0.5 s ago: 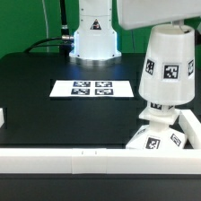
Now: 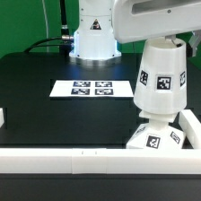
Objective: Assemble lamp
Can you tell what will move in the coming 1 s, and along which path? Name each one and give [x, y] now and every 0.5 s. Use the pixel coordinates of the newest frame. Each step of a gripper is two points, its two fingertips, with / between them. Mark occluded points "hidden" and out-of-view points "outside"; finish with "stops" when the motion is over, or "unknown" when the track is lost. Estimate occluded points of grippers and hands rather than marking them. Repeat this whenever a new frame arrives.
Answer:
white lamp shade with markers: [162, 77] [152, 87] [143, 91]
white lamp base with markers: [157, 134] [148, 134] [139, 134]
gripper: [183, 57]/[185, 56] [173, 57]/[193, 53] [165, 50]/outside

